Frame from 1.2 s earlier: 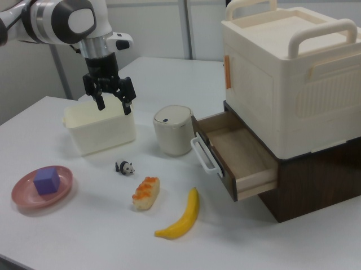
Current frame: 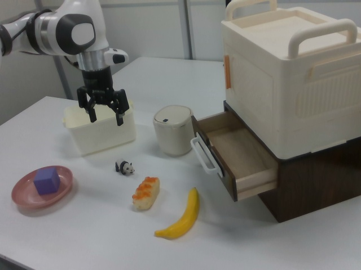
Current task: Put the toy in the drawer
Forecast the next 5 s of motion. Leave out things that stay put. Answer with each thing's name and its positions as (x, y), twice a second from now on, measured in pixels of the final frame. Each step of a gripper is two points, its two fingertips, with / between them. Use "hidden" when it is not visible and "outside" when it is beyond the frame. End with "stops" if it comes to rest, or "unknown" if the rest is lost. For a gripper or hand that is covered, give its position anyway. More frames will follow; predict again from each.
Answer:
panda toy: (125, 168) (125, 168) (125, 168) (125, 168) (125, 167) (126, 167) (127, 164) (128, 155) (130, 146) (154, 134) (189, 120)
gripper: (121, 124)/(96, 121) (124, 133)/(97, 133) (135, 148)/(110, 155) (131, 160)/(114, 165) (128, 162)/(119, 165) (130, 156)/(121, 159) (136, 158)/(114, 165) (132, 166)/(121, 170) (133, 155)/(122, 159) (155, 120)/(144, 123) (199, 116)/(187, 120)

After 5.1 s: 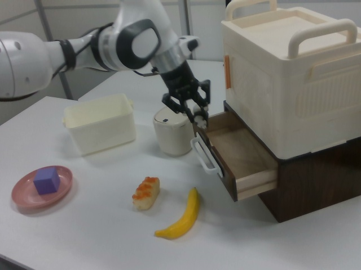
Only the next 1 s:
panda toy: (200, 116) (216, 125) (233, 133)
gripper: (207, 117)/(195, 121) (223, 131)/(209, 133) (227, 125)/(199, 129)

